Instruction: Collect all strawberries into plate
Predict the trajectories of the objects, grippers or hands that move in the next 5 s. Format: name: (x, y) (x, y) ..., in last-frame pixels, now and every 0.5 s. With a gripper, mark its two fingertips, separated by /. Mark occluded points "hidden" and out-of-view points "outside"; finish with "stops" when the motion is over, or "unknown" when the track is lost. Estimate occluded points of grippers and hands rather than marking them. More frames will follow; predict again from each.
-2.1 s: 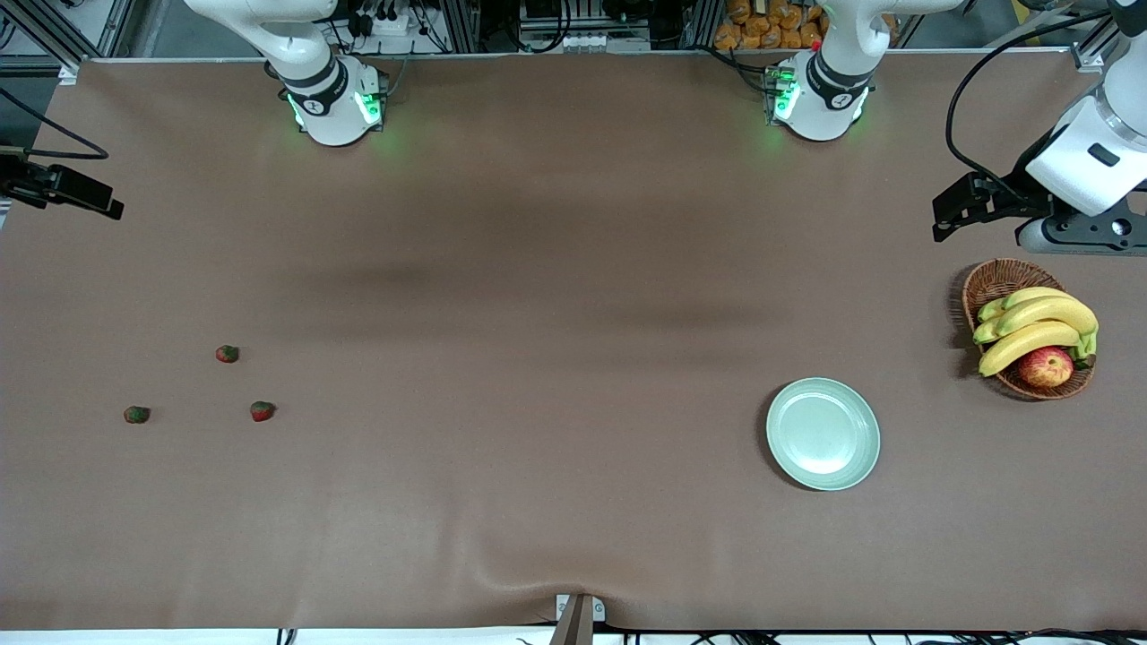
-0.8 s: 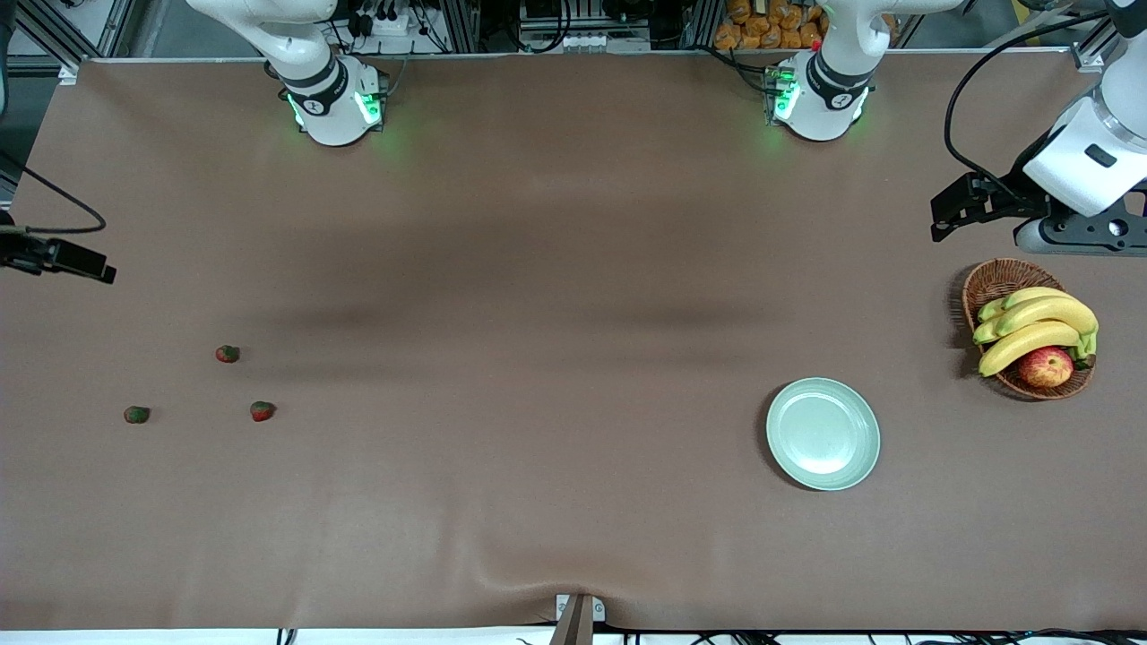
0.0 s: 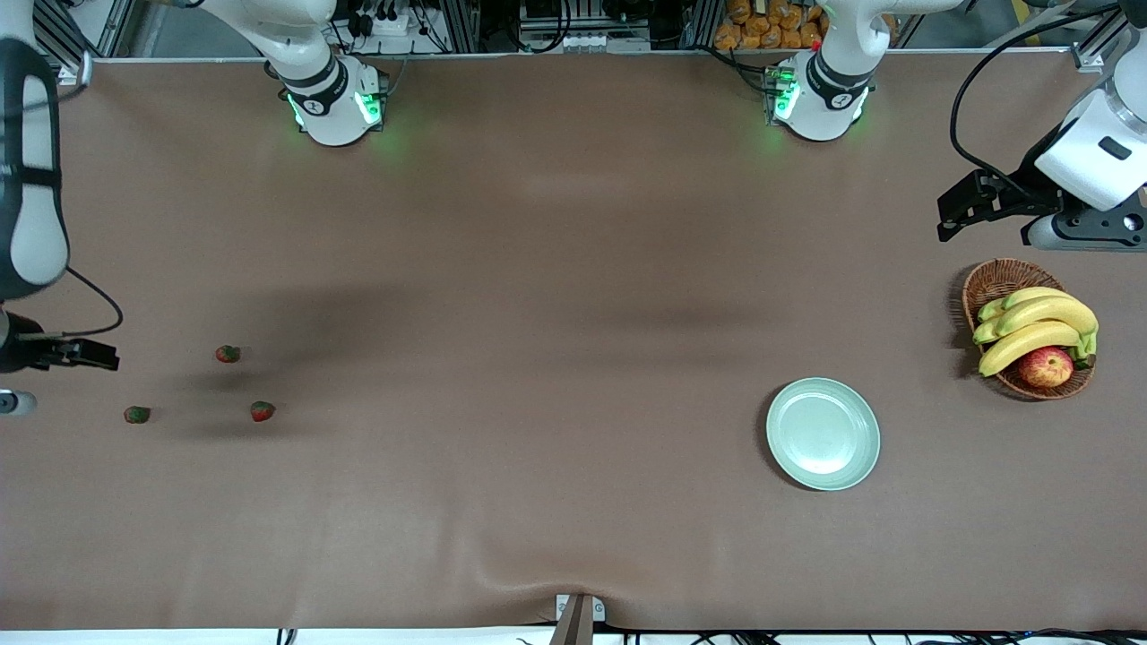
robot's left gripper: (942, 237)/(1019, 239) (940, 239)/(1017, 241) (939, 239)/(1015, 241) (943, 238)/(1018, 240) (942, 235)/(1018, 237) (942, 237)/(1017, 239) (949, 238)/(1028, 240) (944, 264)/(1020, 263) (930, 286)/(1004, 281) (815, 337)/(880, 329) (733, 376)/(788, 359)
robot's right gripper: (50, 364)/(113, 364) (83, 394)/(138, 386) (103, 409)/(155, 398) (104, 416)/(156, 403) (105, 423)/(157, 409) (113, 421)/(154, 410) (124, 420)/(143, 414) (129, 445)/(148, 439) (213, 445)/(233, 442) (396, 370)/(415, 368) (516, 327)/(534, 324)

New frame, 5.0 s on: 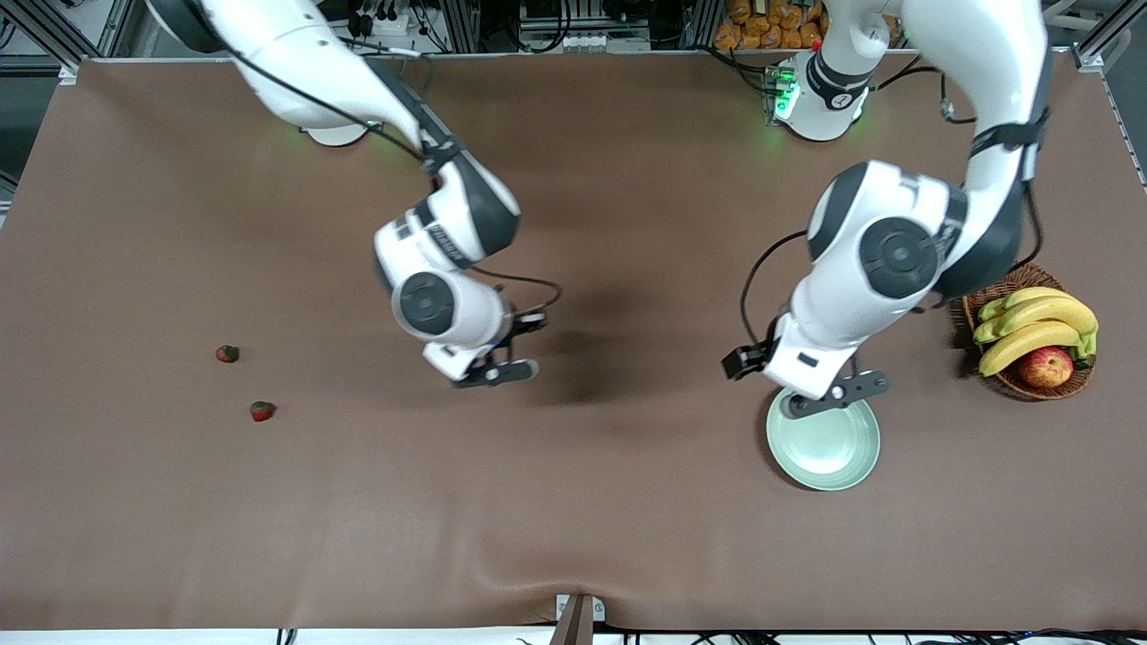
strawberry: hidden hidden (575, 321) (575, 321) hidden hidden hidden hidden hidden (633, 389) (758, 439)
robot's left gripper: (737, 374)/(792, 358) (675, 400)/(723, 377) (647, 405)/(690, 380) (626, 396)/(665, 368) (563, 344)/(593, 310) (566, 340)/(582, 299) (569, 348)/(581, 307) (569, 348)/(580, 310) (572, 338)/(576, 325) (611, 384)/(614, 369) (766, 450)/(764, 433)
robot's right gripper: (511, 329)/(528, 326) (565, 313)/(582, 311) (549, 335)/(591, 330) (463, 369)/(512, 372) (317, 379)/(364, 383) (240, 397)/(289, 401) (231, 408)/(277, 413) (231, 407)/(277, 412) (236, 405)/(280, 410) (248, 406)/(275, 409) (244, 417)/(260, 417)

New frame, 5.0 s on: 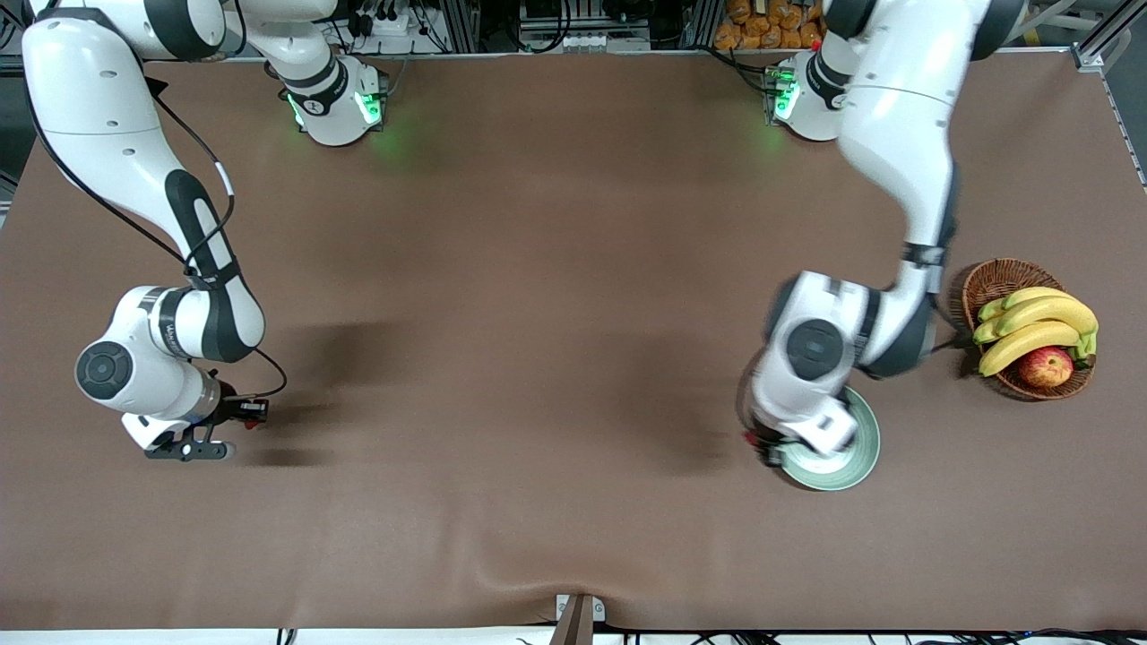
strawberry: (754, 439) (825, 446) (840, 439) (844, 443) hidden (848, 421) stops
strawberry: (253, 419) (302, 437) (448, 384) (509, 359) (528, 350) (528, 349) (525, 354) stops
robot's left gripper: (758, 448)/(756, 431) (834, 458)/(831, 441) (849, 451)/(845, 433) (851, 466)/(842, 419) (779, 452)/(778, 401) (725, 433)/(727, 383) (651, 399)/(661, 351) (582, 374)/(596, 331) (534, 368)/(565, 338) (514, 369)/(556, 353) (504, 365)/(549, 358)
robot's right gripper: (245, 415)/(261, 415) (299, 432)/(317, 433) (445, 378)/(462, 381) (502, 359)/(518, 360) (517, 353)/(534, 354) (466, 381)/(511, 389) (348, 401)/(389, 421) (257, 399)/(304, 409) (202, 389)/(250, 390) (189, 378)/(236, 376) (198, 368)/(243, 364)

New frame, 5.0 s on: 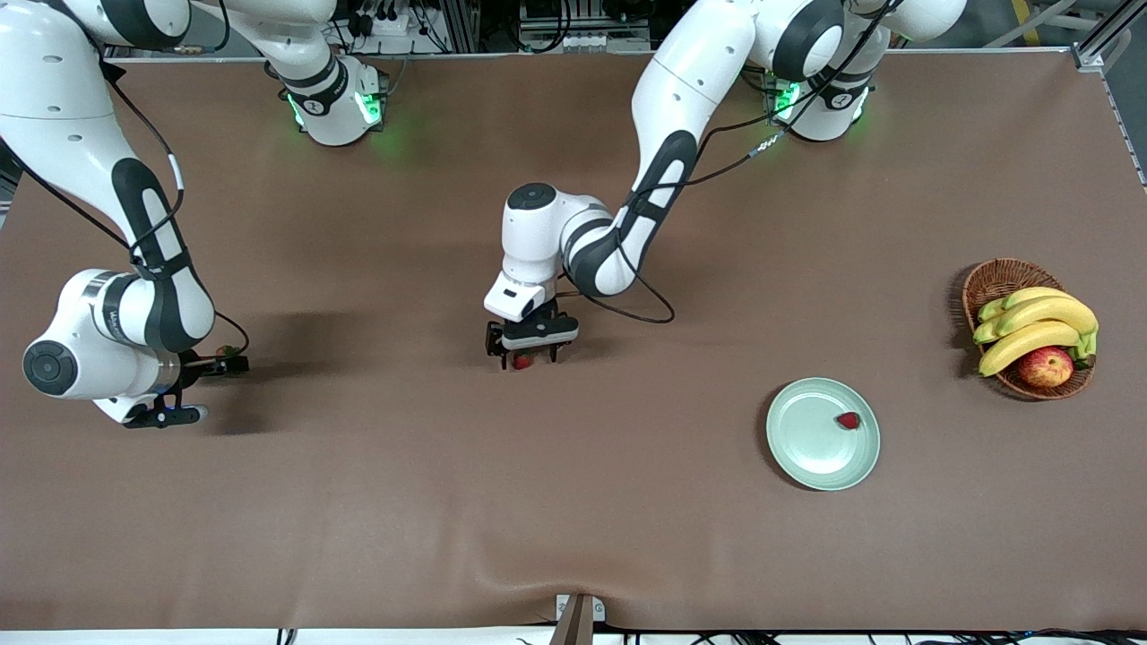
strawberry: (523, 358) (523, 358) (522, 357) (554, 383) (581, 405) hidden hidden hidden hidden (809, 401) (791, 419)
strawberry: (228, 353) (228, 353) (228, 353) (225, 354) (222, 355) (223, 357) (332, 364) (456, 341) hidden hidden hidden
robot's left gripper: (504, 366)/(549, 359) (503, 364)/(547, 359) (513, 363)/(529, 361) (528, 381)/(544, 376) (616, 423)/(628, 412) (736, 453)/(744, 438) (796, 447)/(804, 432) (814, 432)/(822, 418) (824, 428)/(832, 413) (822, 442)/(841, 404) (799, 445)/(825, 401)
robot's right gripper: (198, 368)/(243, 364) (203, 363)/(235, 359) (207, 361)/(234, 357) (213, 360)/(230, 358) (214, 362)/(226, 360) (217, 366)/(229, 364) (326, 371)/(339, 371) (449, 349)/(461, 350) (504, 349)/(516, 350) (506, 351)/(517, 352) (495, 354)/(521, 356)

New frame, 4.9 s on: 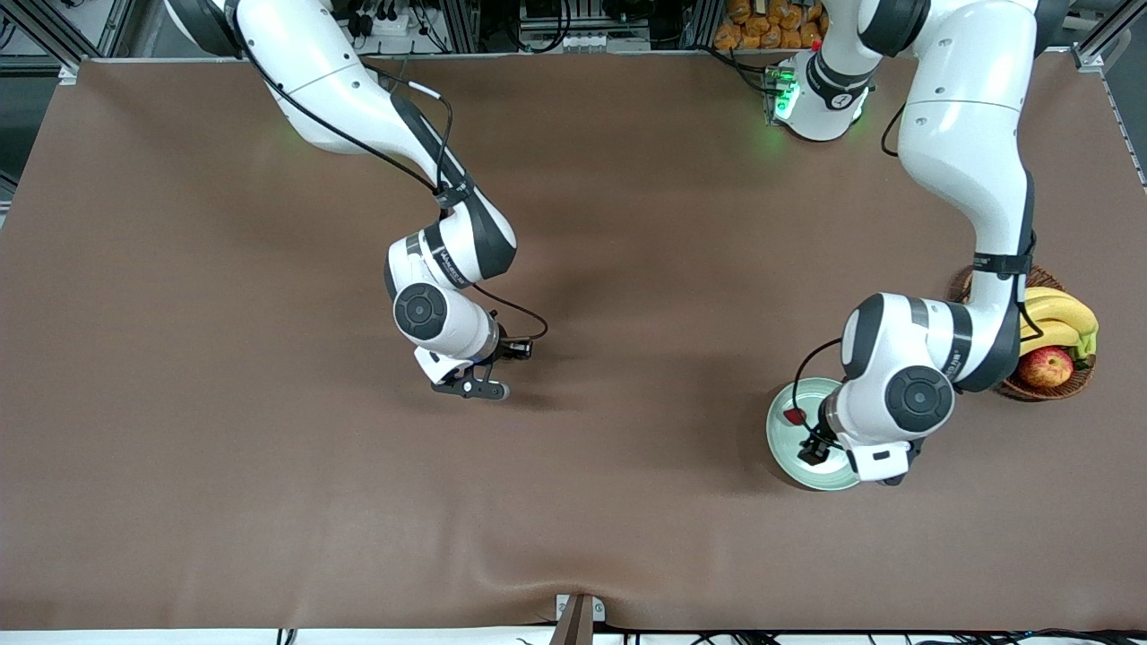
robot's left gripper: (806, 445)/(831, 402) (736, 428)/(767, 388) (615, 397)/(647, 360) (532, 368)/(555, 331) (508, 358)/(527, 321) (506, 354)/(528, 319) (509, 352)/(531, 318) (512, 346)/(524, 327) (526, 353)/(534, 341) (627, 418)/(631, 402) (772, 451)/(776, 433)
robot's right gripper: (500, 351)/(520, 353) (449, 379)/(495, 388) (341, 343)/(392, 357) (216, 287)/(279, 302) (101, 273)/(167, 280) (80, 253)/(145, 260) (66, 251)/(130, 254) (69, 240)/(134, 242) (82, 226)/(146, 233) stops

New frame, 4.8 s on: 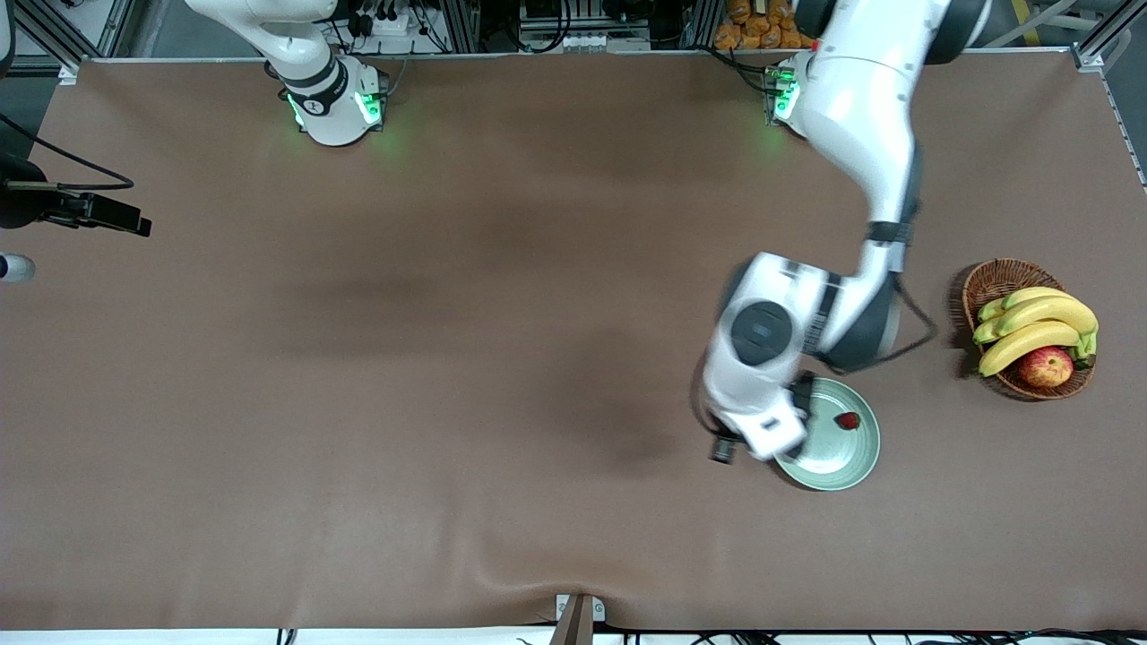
robot's left gripper: (720, 445)/(724, 427) (833, 448)/(837, 430) (817, 426)/(822, 409) (821, 430)/(829, 401) (845, 440)/(866, 393) (905, 393)/(944, 348) (949, 324)/(1005, 293) (970, 259)/(1038, 248) (959, 218)/(1036, 224) stops

